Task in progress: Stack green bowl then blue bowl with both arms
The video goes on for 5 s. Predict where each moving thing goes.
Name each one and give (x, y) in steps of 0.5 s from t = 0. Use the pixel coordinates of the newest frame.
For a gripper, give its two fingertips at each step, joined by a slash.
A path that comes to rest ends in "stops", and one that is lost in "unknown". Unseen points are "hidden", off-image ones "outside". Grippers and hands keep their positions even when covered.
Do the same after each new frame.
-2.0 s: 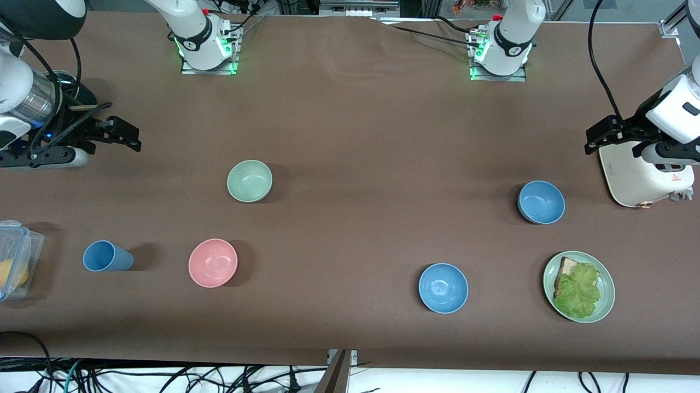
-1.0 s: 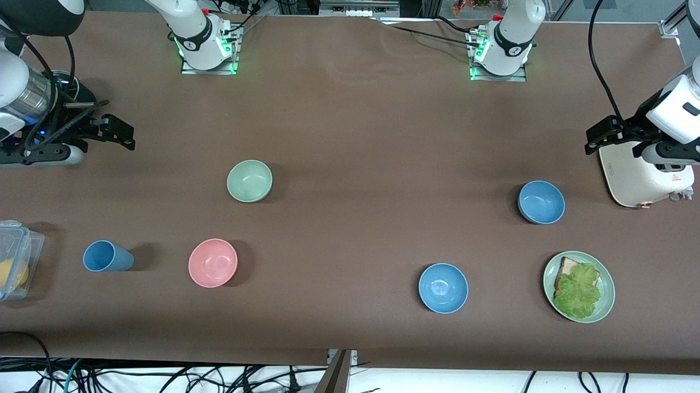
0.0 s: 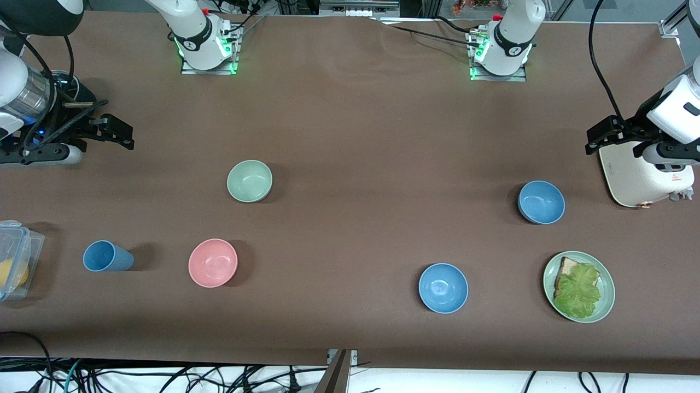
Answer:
green bowl: (249, 181) (249, 181) (249, 181) (249, 181) (249, 181) (249, 181) (249, 181) (254, 182) (273, 187) (337, 194) (369, 197)
robot's right gripper: (88, 148)/(131, 146) (88, 148)/(131, 146) (88, 148)/(131, 146) (89, 148)/(132, 146) (119, 158)/(159, 156) (190, 185)/(223, 183) (212, 189)/(240, 188) (223, 183)/(241, 183) (239, 186)/(240, 186) (313, 193)/(314, 193) (355, 191)/(356, 192)

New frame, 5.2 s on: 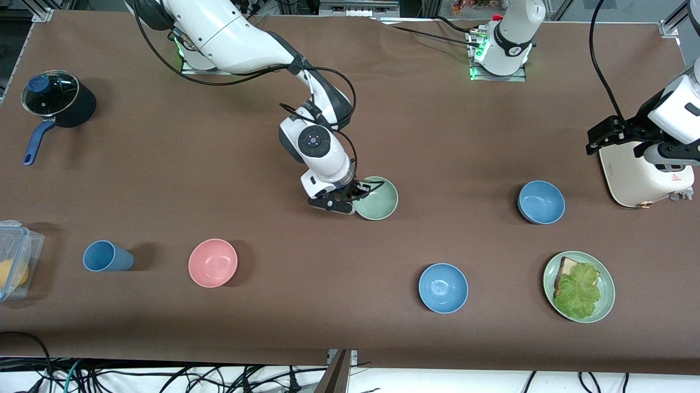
blue bowl: (541, 202) (541, 202) (541, 202) (541, 202) (541, 202) (542, 202) (544, 206) (493, 199) (410, 191) (376, 196) (375, 196)
robot's left gripper: (589, 151)/(633, 152) (591, 150)/(635, 152) (607, 156)/(644, 155) (585, 199)/(613, 201) (541, 204)/(563, 206) (543, 205)/(554, 207) (561, 210)/(563, 210) (508, 198)/(510, 198) (420, 187)/(422, 187) (395, 199)/(396, 198) (390, 197)/(406, 195)
robot's right gripper: (351, 194)/(358, 195) (301, 205)/(329, 213) (184, 199)/(220, 203) (124, 153)/(164, 156) (108, 149)/(149, 151) (99, 150)/(140, 152) stops

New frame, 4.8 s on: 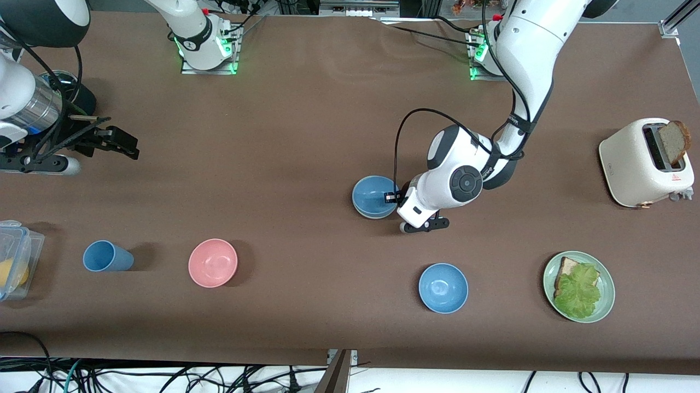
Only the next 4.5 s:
robot's left gripper: (390, 198)/(398, 198) (418, 193)/(447, 188) (523, 184)/(560, 176) (573, 182)/(612, 175) (558, 158)/(598, 158) (554, 156)/(593, 154) (559, 154)/(599, 151) (569, 149)/(609, 145) stops

